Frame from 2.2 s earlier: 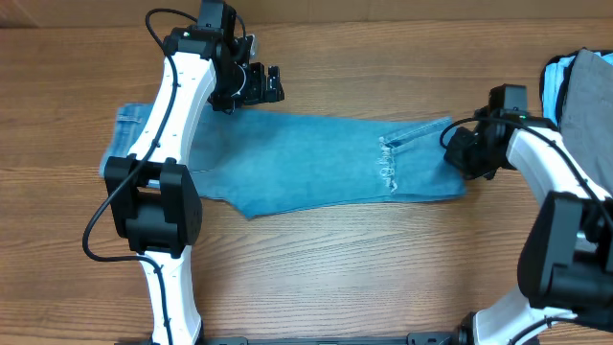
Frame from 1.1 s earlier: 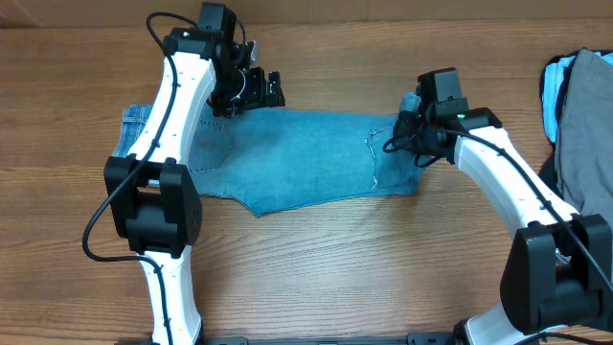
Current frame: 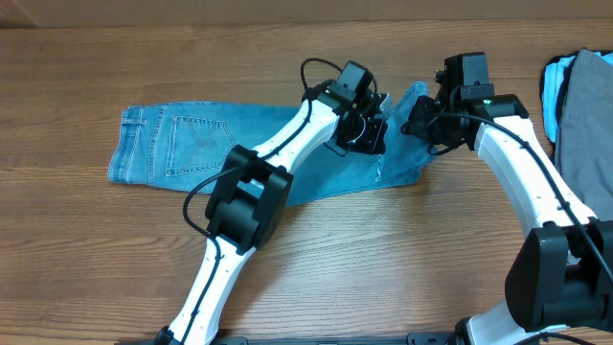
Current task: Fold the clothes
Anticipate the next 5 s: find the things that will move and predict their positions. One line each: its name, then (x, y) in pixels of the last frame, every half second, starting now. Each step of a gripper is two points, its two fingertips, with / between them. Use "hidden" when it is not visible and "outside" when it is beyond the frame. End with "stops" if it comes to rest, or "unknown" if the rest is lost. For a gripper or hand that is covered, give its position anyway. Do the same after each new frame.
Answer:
blue denim jeans: (267, 151) (262, 151) (256, 151) (250, 151) (248, 151) (245, 151) stops
robot's left gripper: (383, 148)/(383, 148) (391, 141)/(397, 142) (369, 139)/(387, 137) (309, 119)/(326, 112) (283, 125)/(298, 118) (283, 114)/(293, 111) (350, 140)/(350, 140) (337, 155)/(337, 155) (328, 164)/(328, 164) (329, 122)/(329, 122) (327, 117)/(327, 117)
robot's right gripper: (412, 126)/(413, 126) (400, 120)/(400, 121) (392, 121)/(393, 122) (373, 125)/(374, 125) (325, 130)/(345, 135) (346, 115)/(372, 122) (388, 103)/(388, 103) (368, 124)/(368, 124) (377, 131)/(377, 131) (377, 151)/(377, 151) (372, 181)/(373, 182)

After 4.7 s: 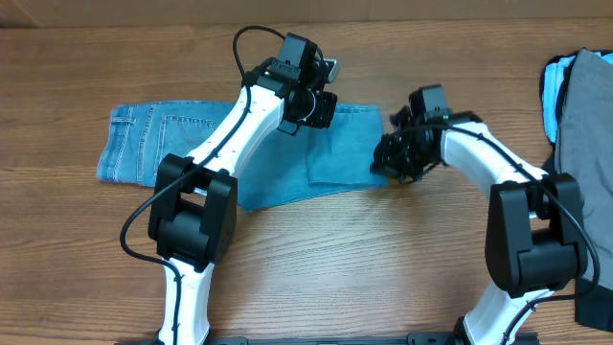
blue denim jeans: (241, 151) (241, 151) (238, 151) (234, 150) (233, 149) (233, 149) (233, 149) (233, 149) (228, 151) (251, 153) (305, 146)
robot's left gripper: (330, 115)/(331, 115) (326, 127)/(328, 127) (275, 99)/(314, 103) (232, 90)/(277, 90) (208, 106)/(253, 101) stops
robot's right gripper: (372, 171)/(373, 171) (372, 182)/(373, 182) (392, 176)/(394, 177) (380, 135)/(408, 147) (372, 124)/(398, 130) (345, 140)/(369, 147) (355, 136)/(380, 145) (359, 130)/(384, 138) (356, 142)/(357, 142) (392, 148)/(392, 148) (452, 129)/(452, 129)

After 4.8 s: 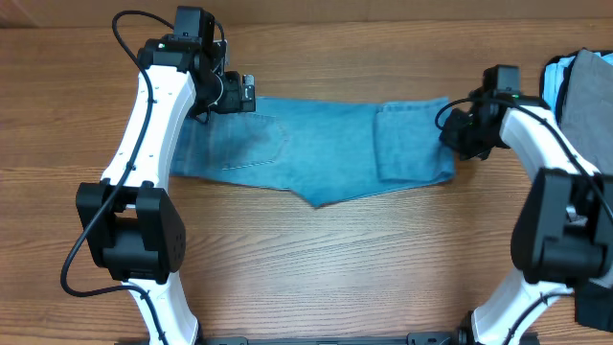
blue denim jeans: (308, 147) (299, 144) (290, 142) (287, 141) stops
robot's left gripper: (208, 109)/(252, 104) (208, 108)/(252, 102) (208, 108)/(252, 102) (208, 113)/(253, 107) (217, 118)/(256, 111) (301, 106)/(301, 106) (338, 120)/(341, 120) (326, 117)/(344, 115) (256, 96)/(293, 86) (149, 134)/(186, 117) (169, 159)/(201, 148)
robot's right gripper: (444, 142)/(444, 143) (418, 118)/(418, 118) (362, 122)/(362, 122) (316, 134)/(333, 135) (336, 110)/(357, 113) (366, 136)/(366, 136) (363, 170)/(363, 170) (371, 175)/(371, 175) (378, 155)/(385, 158) (371, 151)/(394, 158) (366, 151)/(401, 162)

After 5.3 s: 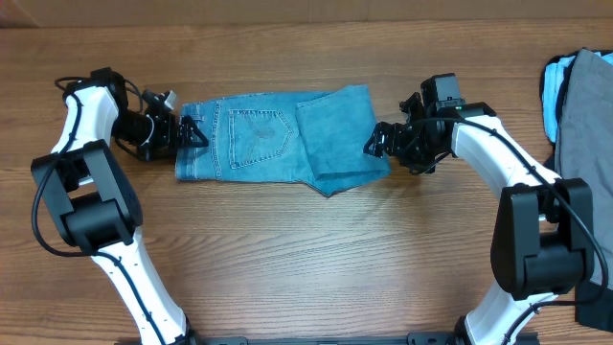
blue denim jeans: (284, 138) (296, 136) (300, 133) (304, 130) (353, 128) (362, 125) (373, 125) (377, 123) (384, 119) (383, 114) (383, 114)
robot's left gripper: (182, 154)/(209, 143) (211, 149)/(211, 149) (180, 140)/(181, 139) (239, 110)/(240, 110) (331, 111)/(331, 111) (346, 87)/(347, 87) (388, 101)/(388, 102) (391, 94)/(393, 95) (403, 96)/(418, 101) (379, 93)/(416, 103) (252, 89)/(292, 78)
robot's right gripper: (366, 151)/(401, 162) (366, 151)/(401, 162) (365, 143)/(400, 154) (368, 128)/(403, 137) (376, 134)/(413, 142) (376, 133)/(412, 141) (377, 132)/(413, 142) (402, 118)/(433, 135) (410, 111)/(441, 129) (448, 83)/(477, 106) (408, 97)/(439, 112)

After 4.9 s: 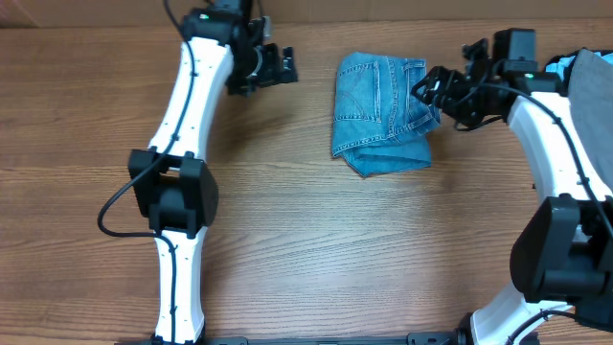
blue denim jeans: (383, 114) (388, 116) (400, 121) (406, 133) (409, 138) (409, 138) (407, 138) (327, 100) (232, 90) (138, 90) (126, 96)
robot's left gripper: (258, 88)/(298, 77) (261, 91)/(302, 82) (280, 87)/(322, 82) (328, 65)/(369, 70) (353, 91)/(385, 97) (369, 114)/(398, 119) (384, 123)/(385, 123) (310, 96)/(311, 95) (128, 103)/(128, 100) (90, 133)/(86, 92) (119, 157)/(129, 124)
robot's right gripper: (413, 93)/(443, 109) (418, 131)/(428, 136) (428, 157)/(449, 165) (440, 165)/(468, 175) (435, 132)/(480, 150) (435, 129)/(479, 147) (435, 129)/(479, 147) (435, 124)/(479, 141) (435, 121)/(479, 138) (432, 120)/(476, 137) (429, 118)/(472, 136)

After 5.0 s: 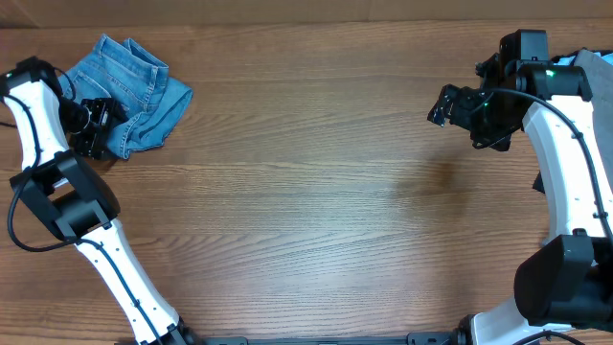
blue denim jeans: (126, 96) (147, 63) (151, 55) (147, 58) (147, 62) (147, 63) (146, 67) stops
robot's left gripper: (119, 157)/(129, 124) (146, 110)/(156, 76) (183, 106)/(195, 68) (169, 124)/(188, 94) (152, 66)/(174, 44) (95, 55)/(95, 55) (119, 91)/(119, 91) (121, 98)/(121, 98) (141, 41)/(141, 41) (156, 30)/(156, 30) (160, 48)/(168, 43)

